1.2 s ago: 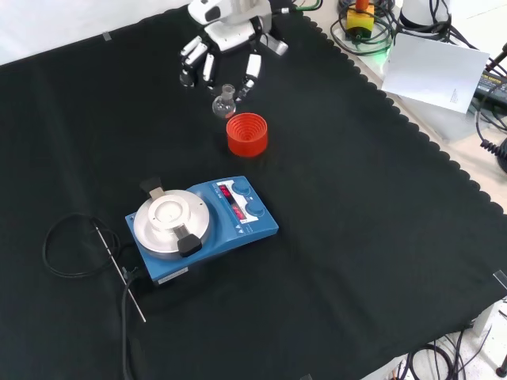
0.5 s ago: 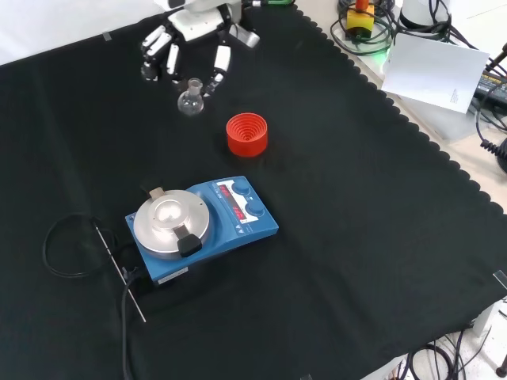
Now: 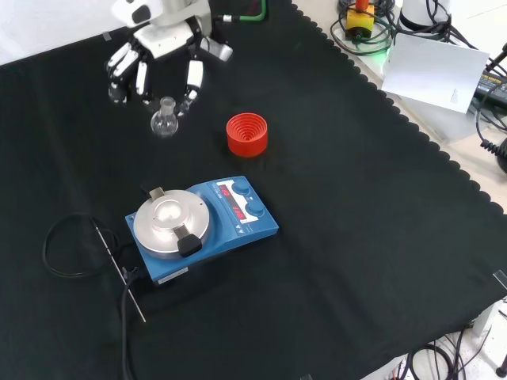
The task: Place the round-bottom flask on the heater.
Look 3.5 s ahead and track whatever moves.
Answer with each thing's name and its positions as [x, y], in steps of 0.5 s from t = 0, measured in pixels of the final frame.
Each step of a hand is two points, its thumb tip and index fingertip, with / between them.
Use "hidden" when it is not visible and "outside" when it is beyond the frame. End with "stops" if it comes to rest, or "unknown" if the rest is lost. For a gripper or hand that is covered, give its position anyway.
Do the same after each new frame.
clear glass round-bottom flask: [165, 120] [166, 149] [168, 176] [168, 191] [168, 202] [168, 205] stops
white five-fingered robot hand: [178, 114]/[154, 108] [179, 143]/[155, 139] [179, 168]/[155, 167] [181, 181]/[155, 183] [183, 190]/[156, 194] [183, 192]/[155, 197] [180, 190]/[139, 197] [186, 183]/[133, 187]

